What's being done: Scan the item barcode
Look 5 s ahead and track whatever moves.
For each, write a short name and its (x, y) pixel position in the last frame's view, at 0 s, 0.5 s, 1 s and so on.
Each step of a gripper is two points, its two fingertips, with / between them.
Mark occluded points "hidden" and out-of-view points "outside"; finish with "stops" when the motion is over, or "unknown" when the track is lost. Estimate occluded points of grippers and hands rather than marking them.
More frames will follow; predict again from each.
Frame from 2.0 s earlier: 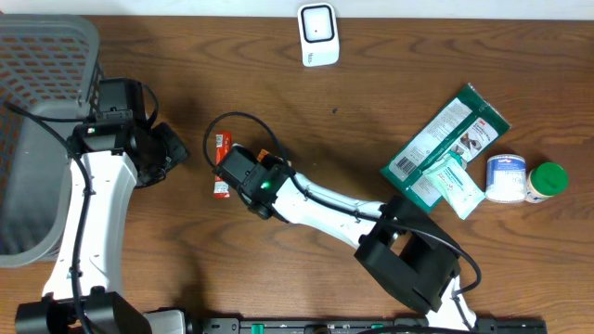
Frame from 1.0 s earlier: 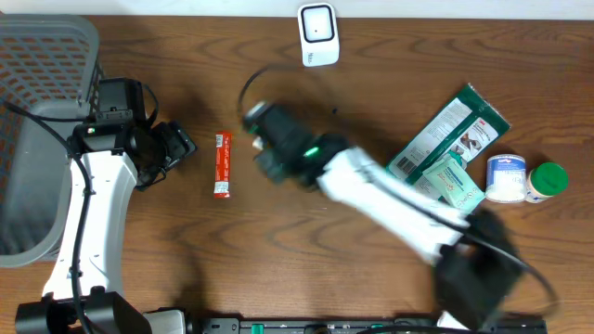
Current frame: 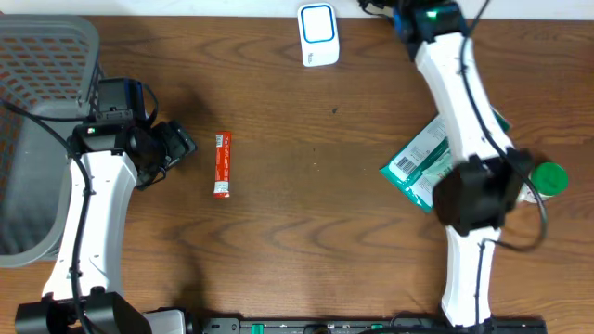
small orange packet: hidden (313, 9) (317, 15) (349, 43) (429, 114) (459, 156) (458, 170) (456, 172) (455, 174) (455, 174) hidden
robot's left gripper: (155, 171)/(186, 146) (155, 171)/(186, 146) (155, 171)/(186, 146) (155, 171)/(186, 146) (155, 171)/(186, 146) (155, 171)/(186, 146) (155, 171)/(186, 146) (155, 171)/(186, 146) (152, 172)/(189, 143) (185, 161)/(187, 160) (200, 163)/(203, 162)
robot's right gripper: outside (320, 21)/(320, 21) (321, 18)/(321, 18) (354, 13)/(354, 13) (451, 102)/(451, 102) (450, 162)/(452, 163) (430, 162)/(471, 170) (437, 168)/(460, 170) (422, 165)/(468, 170) (336, 160)/(372, 160) (321, 165)/(358, 161)

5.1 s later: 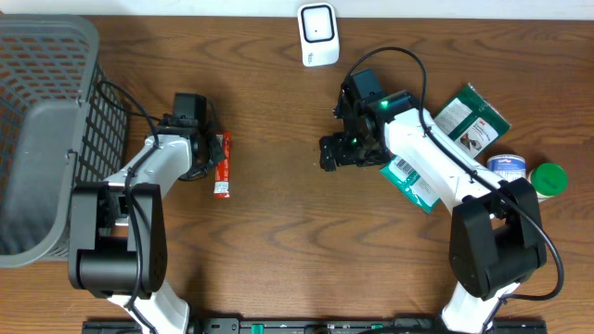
red stick sachet: (222, 164) (271, 186) (283, 184) (291, 183) (291, 183) (287, 184) (282, 185) (278, 181) (275, 178) (273, 175) (271, 172)
robot's left gripper: (203, 162)/(206, 160) (259, 186)/(261, 185) (283, 200)/(285, 199) (265, 183)/(269, 182) (266, 175)/(279, 172) (266, 172)/(278, 169) (271, 171)/(273, 170) (261, 166)/(262, 165) (259, 167)/(260, 166) (261, 168)/(263, 167) (248, 163)/(268, 149)
robot's right gripper: (323, 164)/(360, 161) (325, 164)/(362, 160) (325, 165)/(363, 161) (326, 165)/(362, 161) (325, 166)/(362, 162) (326, 166)/(360, 162) (297, 191)/(329, 175) (285, 189)/(318, 174) (274, 193)/(294, 185) (286, 196)/(286, 196) (284, 191)/(284, 191)

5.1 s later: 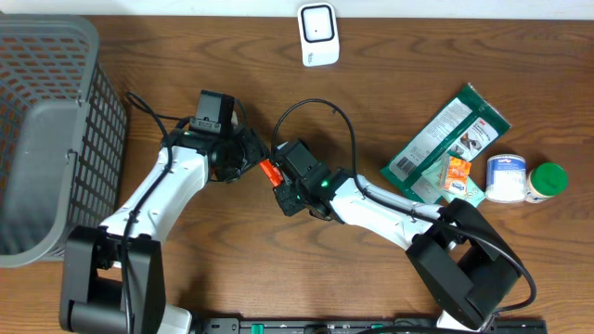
red stick sachet: (270, 171) (272, 167) (271, 167) (269, 166) (268, 166) (266, 171) (269, 151) (273, 141) (268, 139) (263, 138) (262, 139)
robot's left gripper: (245, 166)/(266, 152) (245, 164)/(266, 150) (255, 156)/(273, 144) (255, 155)/(273, 145) (265, 147)/(266, 147) (262, 158)/(263, 157) (274, 128)/(274, 127) (285, 118)/(285, 117) (275, 114)/(275, 114) stops
robot's right gripper: (285, 191)/(285, 191) (280, 181)/(280, 181) (271, 189)/(271, 189) (272, 182)/(272, 182) (270, 188)/(280, 182) (272, 182)/(289, 173) (286, 159)/(293, 154) (270, 172)/(273, 165) (276, 152)/(280, 145) (258, 151)/(263, 146) (256, 148)/(263, 142)

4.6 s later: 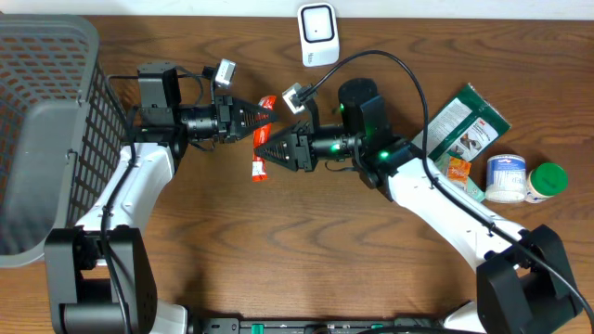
red stick sachet: (262, 138) (263, 139) (263, 139) (265, 143) (301, 172) hidden (413, 35) (370, 6) (343, 25) (333, 46) (337, 42)
robot's left gripper: (275, 114)/(275, 114) (275, 115)/(275, 114) (275, 115)/(275, 114) (273, 117)/(277, 109) (234, 96)/(241, 85) (199, 136)/(212, 113) (177, 147)/(193, 122) (173, 150)/(193, 120) stops
robot's right gripper: (256, 151)/(262, 145) (256, 148)/(263, 142) (252, 151)/(256, 147) (259, 154)/(259, 154) (300, 183)/(300, 183) (355, 137)/(355, 137) (410, 32)/(410, 32) outside (347, 27)/(347, 27) (340, 52)/(340, 52) (347, 40)/(347, 40)

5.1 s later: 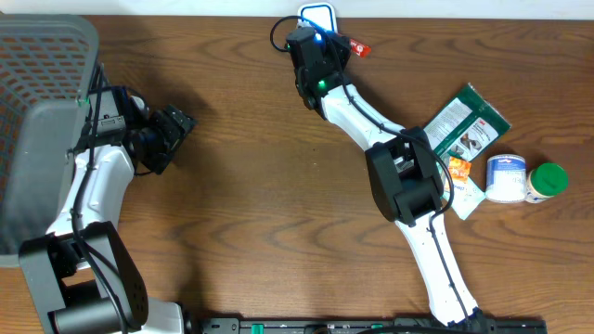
red stick sachet: (339, 40) (341, 42) hidden hidden (479, 160) stops
robot's right gripper: (347, 40)/(347, 40) (350, 45)/(350, 45) (431, 44)/(431, 44) (486, 137)/(486, 137) (445, 143)/(489, 152) (446, 124)/(490, 133) (448, 123)/(492, 131) (496, 144)/(569, 141) (466, 216)/(537, 207) (447, 182)/(511, 174) (423, 193)/(474, 186)

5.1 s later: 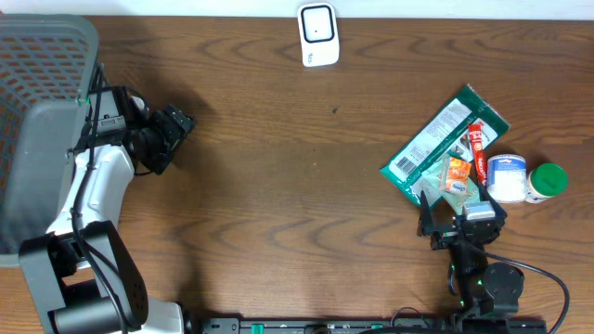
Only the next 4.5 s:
robot's left gripper: (173, 151)/(193, 120) (173, 151)/(193, 120) (172, 150)/(192, 120) (131, 117)/(158, 92) (136, 185)/(171, 167) (90, 186)/(146, 198) (140, 173)/(183, 175) (151, 195)/(190, 186) stops

